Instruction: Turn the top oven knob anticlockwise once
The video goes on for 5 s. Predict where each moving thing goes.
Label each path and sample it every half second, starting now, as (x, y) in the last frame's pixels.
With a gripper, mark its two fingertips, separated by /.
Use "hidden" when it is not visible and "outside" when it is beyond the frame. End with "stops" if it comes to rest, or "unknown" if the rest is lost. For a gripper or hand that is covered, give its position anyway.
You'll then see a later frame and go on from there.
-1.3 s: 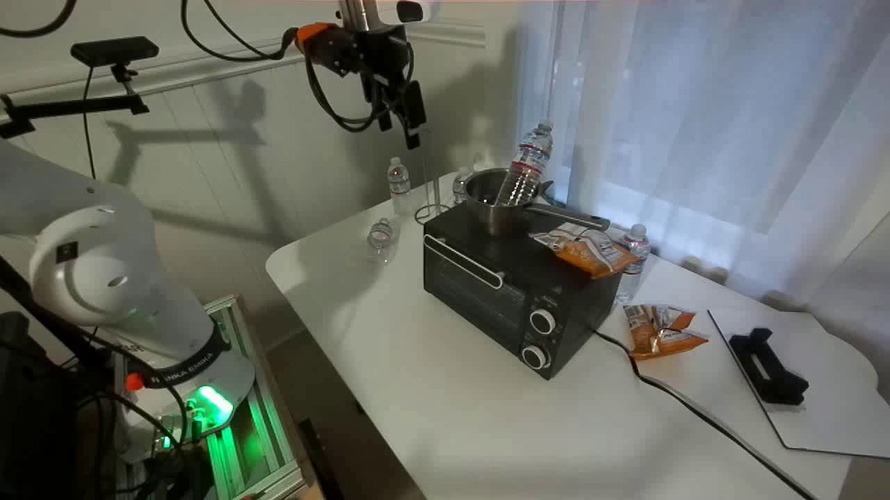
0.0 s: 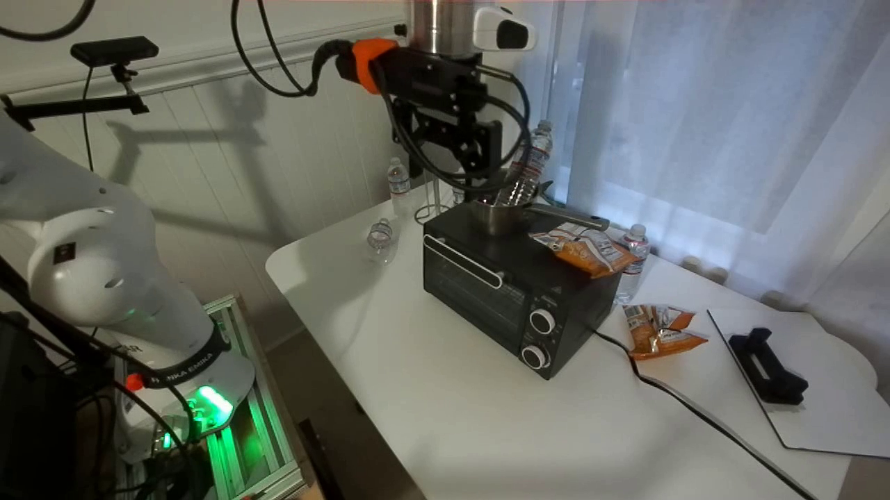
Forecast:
gripper: (469, 201)/(420, 179) (526, 276)/(465, 250) (551, 326)/(500, 297) (554, 327)/(503, 298) (565, 360)/(520, 326) (570, 358)/(549, 342) (554, 349)/(554, 349) (548, 344)/(548, 344) (554, 338)/(554, 338) stops

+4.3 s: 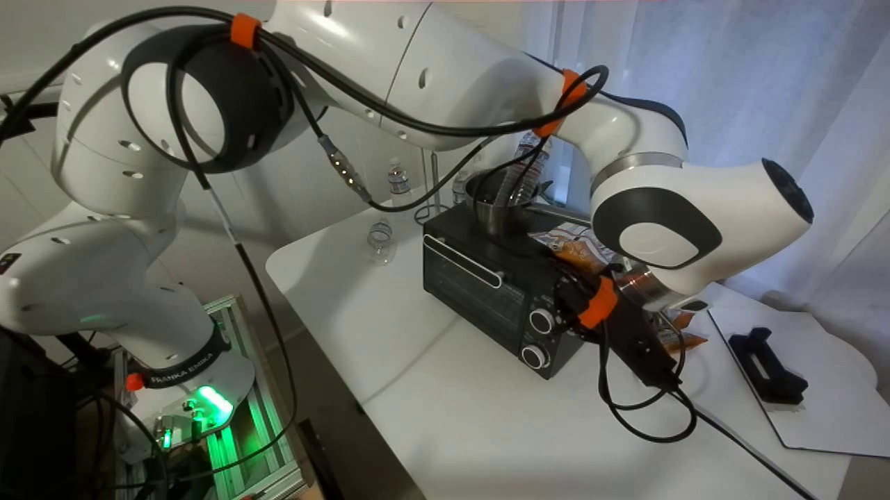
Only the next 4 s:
gripper: (555, 336)/(554, 335) (554, 336)/(554, 335) (550, 326)/(550, 326) (543, 320)/(542, 320) (541, 318)/(540, 318) (524, 315)/(523, 314) (525, 312)/(524, 312) (541, 300)/(540, 300) (557, 321)/(534, 302)

